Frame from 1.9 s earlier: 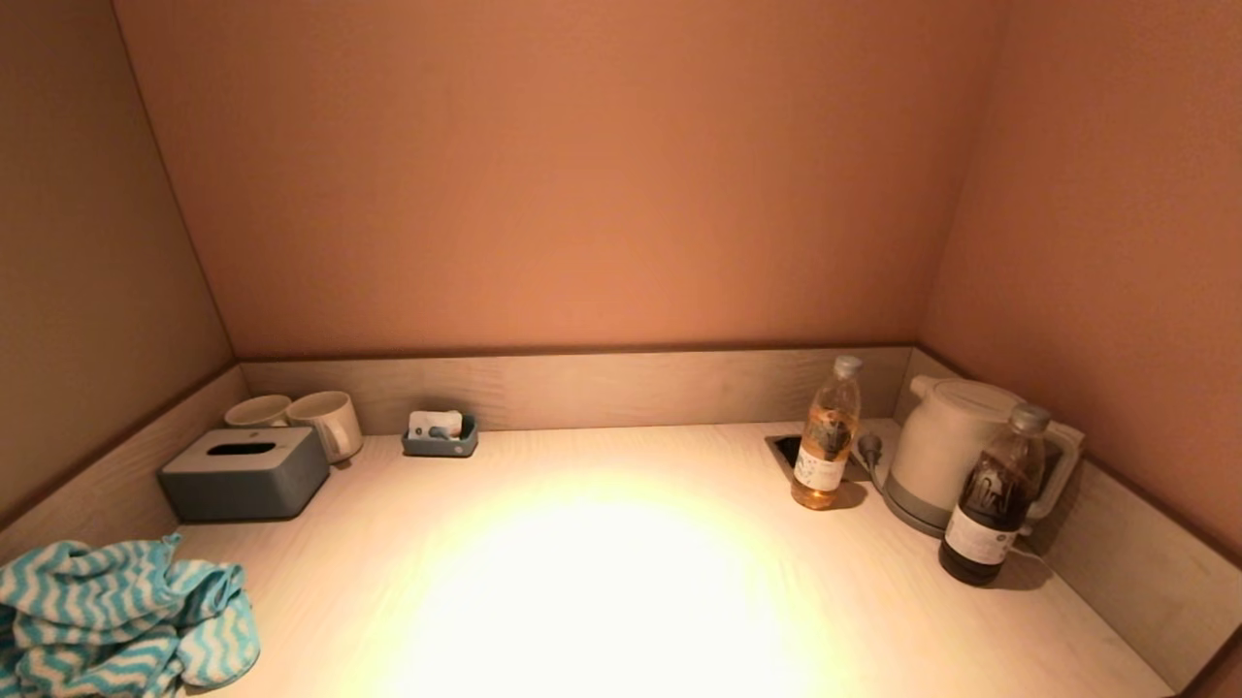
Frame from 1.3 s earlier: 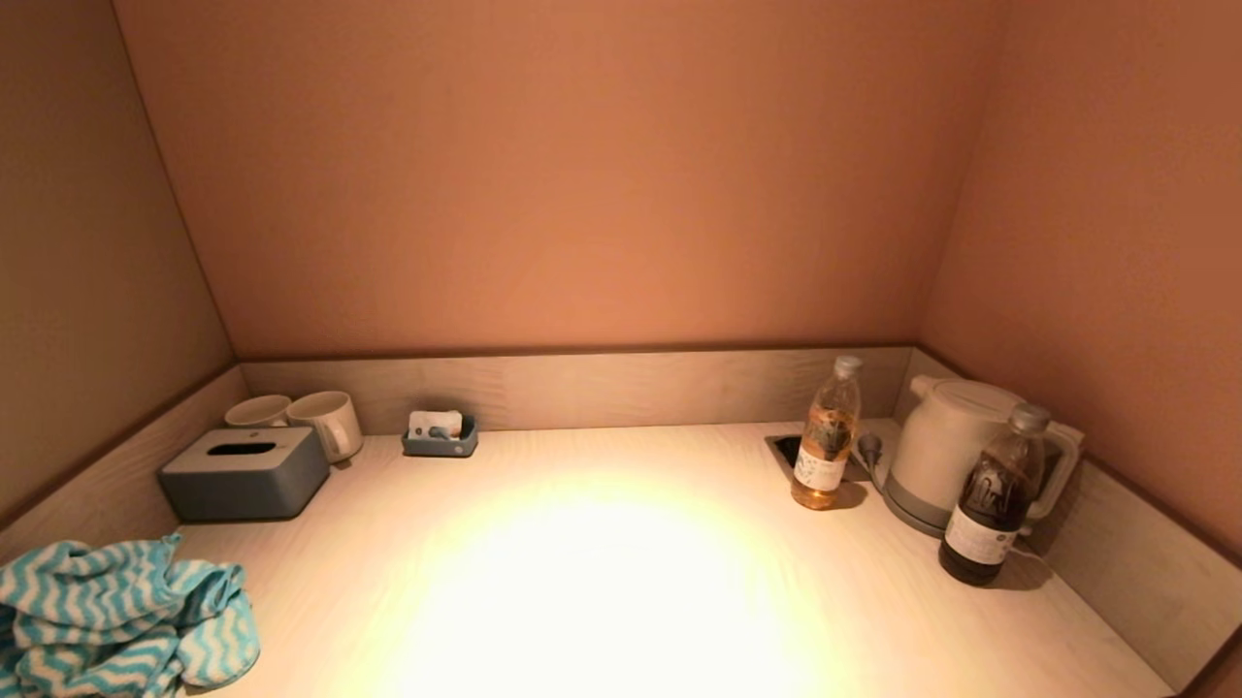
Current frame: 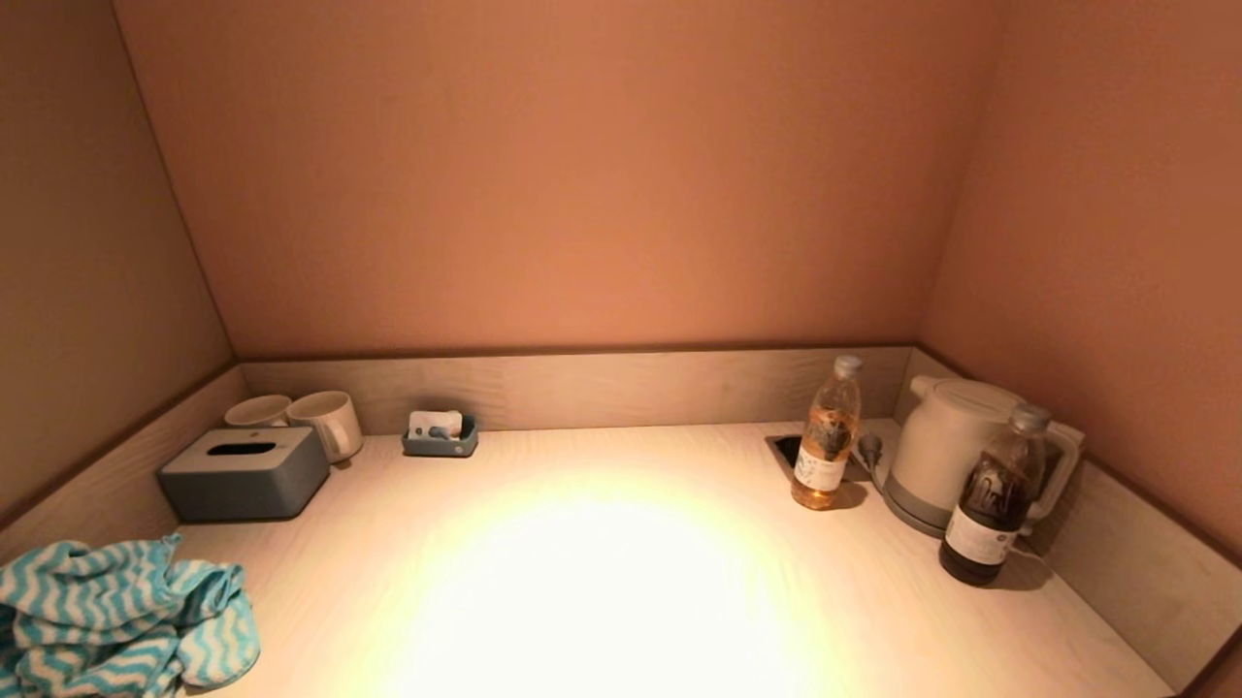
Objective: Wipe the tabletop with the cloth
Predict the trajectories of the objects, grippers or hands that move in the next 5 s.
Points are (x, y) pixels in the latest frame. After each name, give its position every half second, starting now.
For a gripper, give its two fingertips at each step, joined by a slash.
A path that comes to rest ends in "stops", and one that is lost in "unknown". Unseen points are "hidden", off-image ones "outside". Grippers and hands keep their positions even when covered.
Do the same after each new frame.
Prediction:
robot's left gripper: (26, 657)/(31, 655) (133, 577)/(137, 575) (147, 595)/(151, 593) (116, 581)/(149, 564) (75, 581)/(171, 531) (70, 608)/(183, 543) (102, 625)/(213, 560) (129, 631)/(227, 572) (177, 610)/(191, 602) (185, 607)/(194, 601) (173, 561)/(183, 555)

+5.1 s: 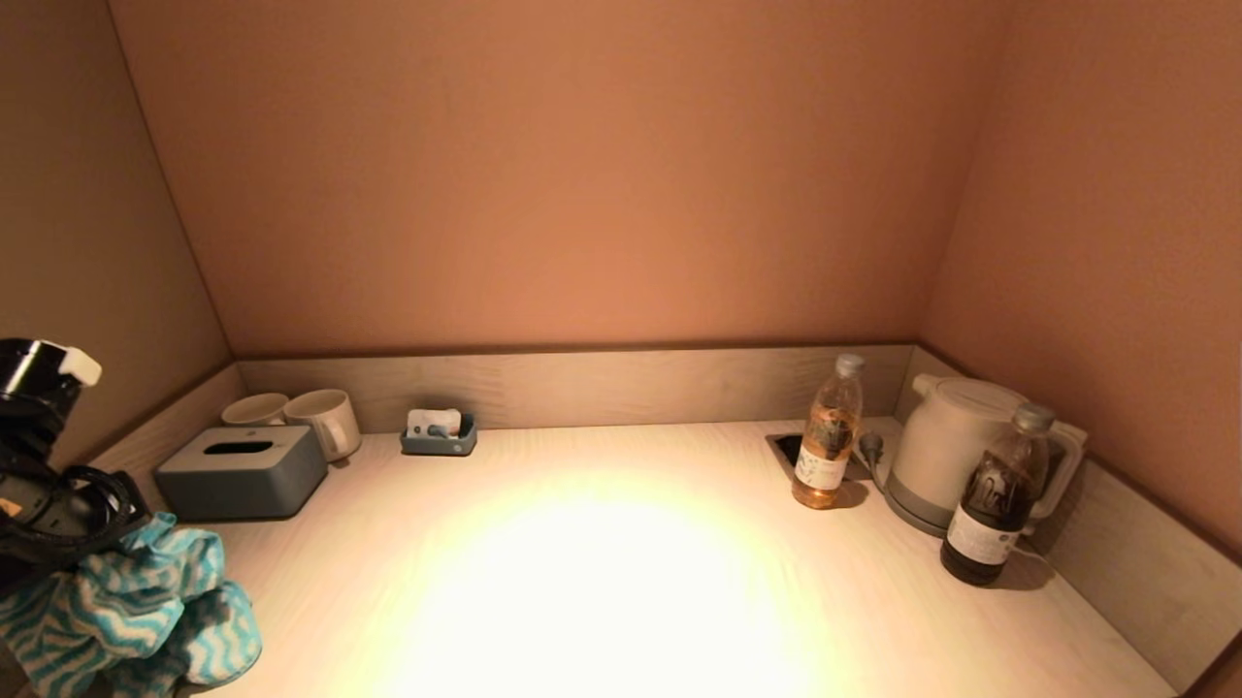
blue and white zigzag cloth: (128, 609) (163, 528) (277, 481) (394, 444) (505, 439) (558, 463) (587, 500) (577, 557) (567, 599) (561, 603) (562, 588)
robot's left gripper: (170, 538)/(179, 532) (213, 421)/(222, 414) (329, 348)/(336, 342) (433, 303)/(441, 298) (550, 294)/(558, 290) (599, 303)/(607, 300) (659, 373)/(667, 371) (633, 448)/(641, 447) (586, 517)/(594, 517) (584, 539)/(591, 538) (588, 516)/(595, 515)

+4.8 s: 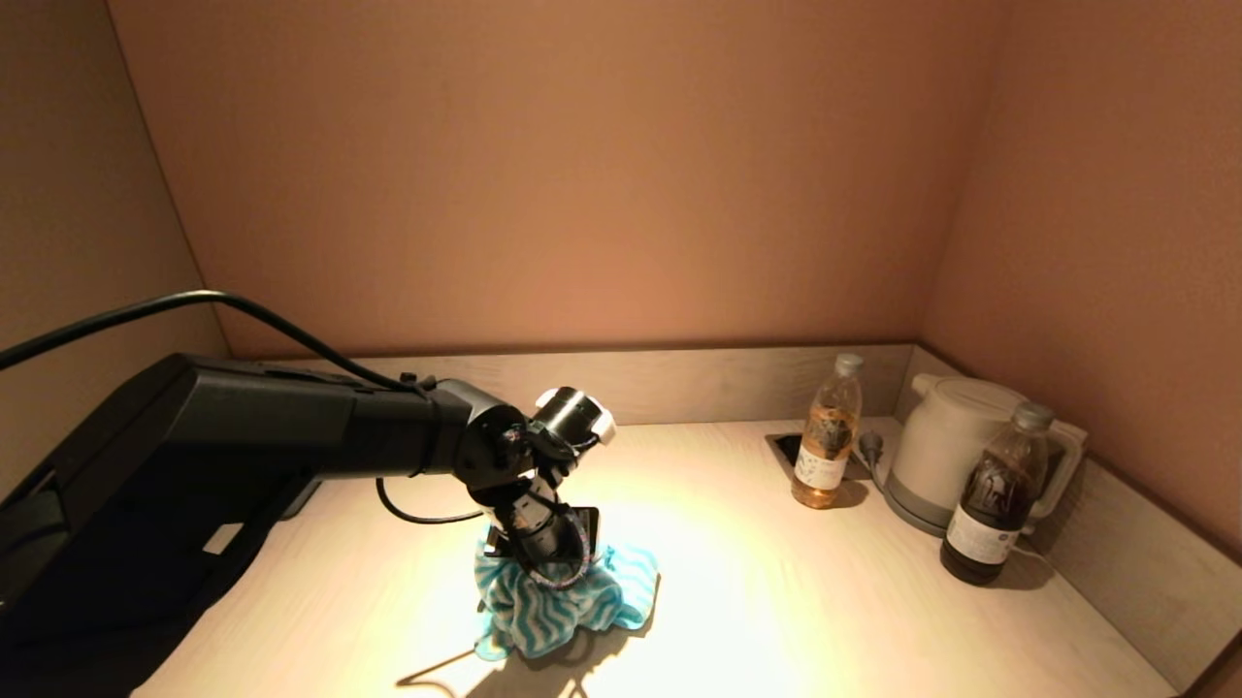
blue and white zigzag cloth: (559, 595) (568, 579) (585, 590) (596, 619) (561, 616) (549, 562) (571, 556) (608, 585) (611, 612) (567, 605) (556, 554)
robot's left gripper: (584, 523)/(592, 522) (597, 513)/(603, 513) (630, 518)/(637, 518) (653, 580)/(660, 581) (581, 620)/(589, 622) (565, 527)/(572, 526) (599, 528)/(605, 529) (678, 572)/(685, 574) (705, 637)/(713, 640) (586, 597)/(594, 598) (585, 520)/(592, 521)

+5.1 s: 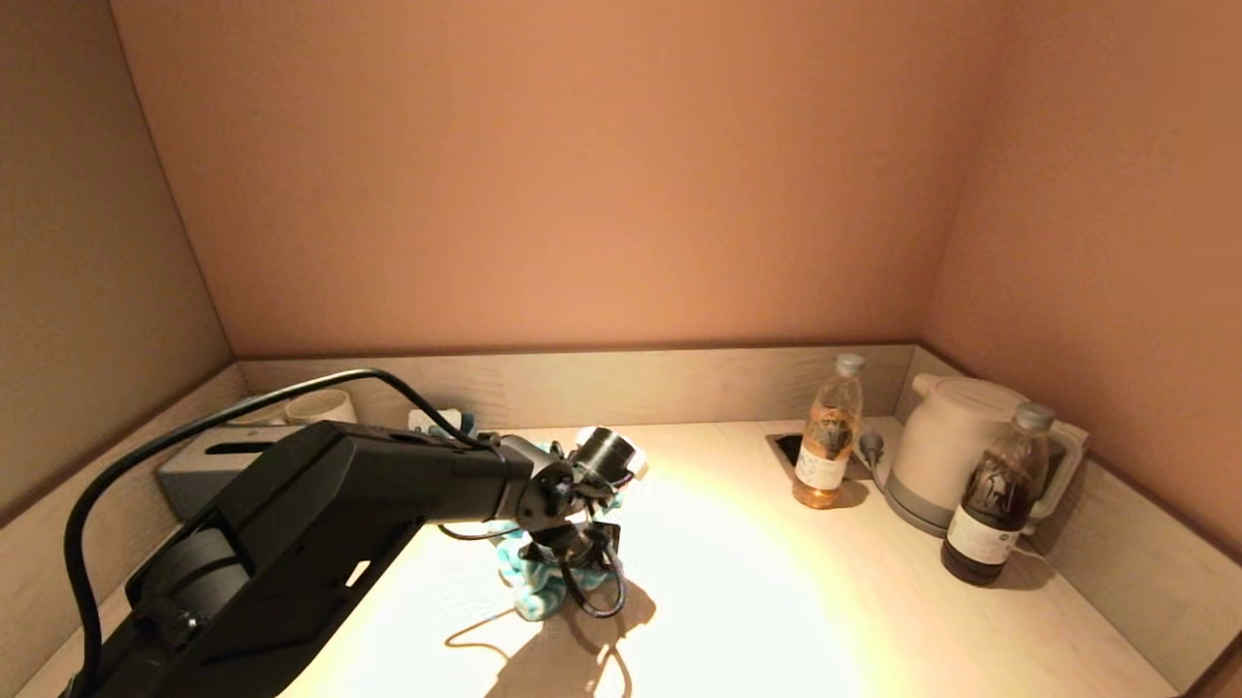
blue and white zigzag cloth: (559, 543) (603, 525) (617, 548) (611, 565) (570, 561) (529, 556) (499, 536) (467, 498) (382, 455) (223, 446) (97, 511)
robot's left gripper: (593, 518)/(599, 518) (663, 517)/(670, 519) (720, 580)/(727, 582) (665, 617)/(673, 620) (542, 586)/(550, 586) (505, 560)/(512, 560) (496, 496)/(504, 495) (476, 437)/(485, 436) (402, 367)/(413, 366) (242, 302)/(255, 300) (22, 330)/(39, 328)

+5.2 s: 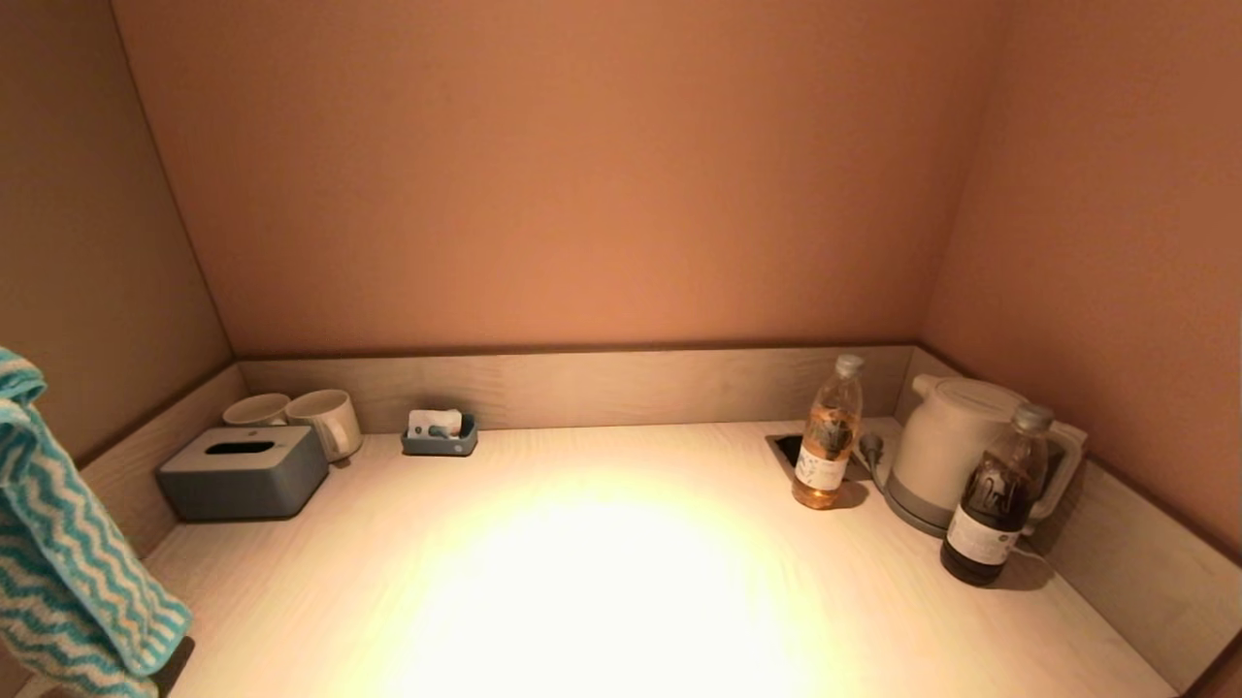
blue and white zigzag cloth: (58, 562) (45, 581) (78, 578) (82, 602) (89, 624) (90, 632) (93, 634) (95, 627) (101, 622) stops
robot's left gripper: outside outside (39, 429)/(53, 426) (97, 484)/(109, 480) (124, 547)/(136, 543) (143, 564)/(154, 560) (158, 567)/(168, 563) (131, 563)/(204, 536) (140, 548)/(236, 503) (166, 559)/(267, 501) (160, 562)/(268, 497)

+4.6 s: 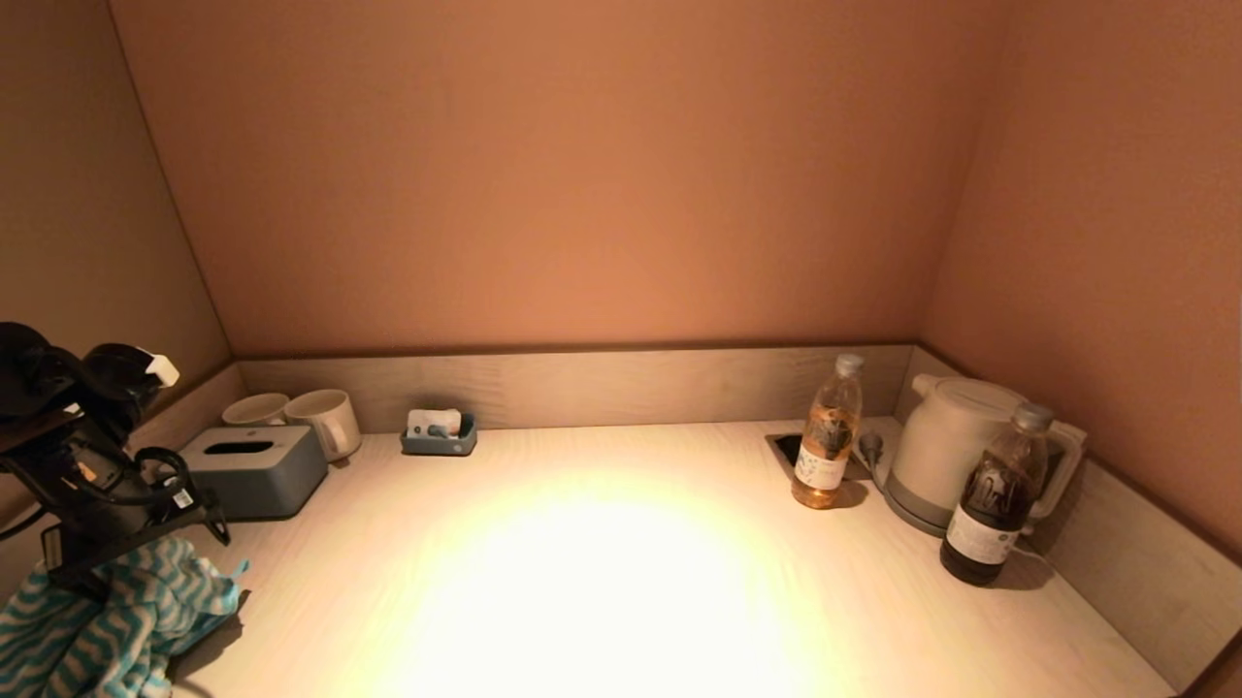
robot's left gripper: (169, 562)/(271, 501) (156, 562)/(265, 496) (141, 538)/(256, 462) (108, 469)/(210, 409) (146, 421)/(150, 419) (74, 373)/(78, 372) outside outside outside outside outside

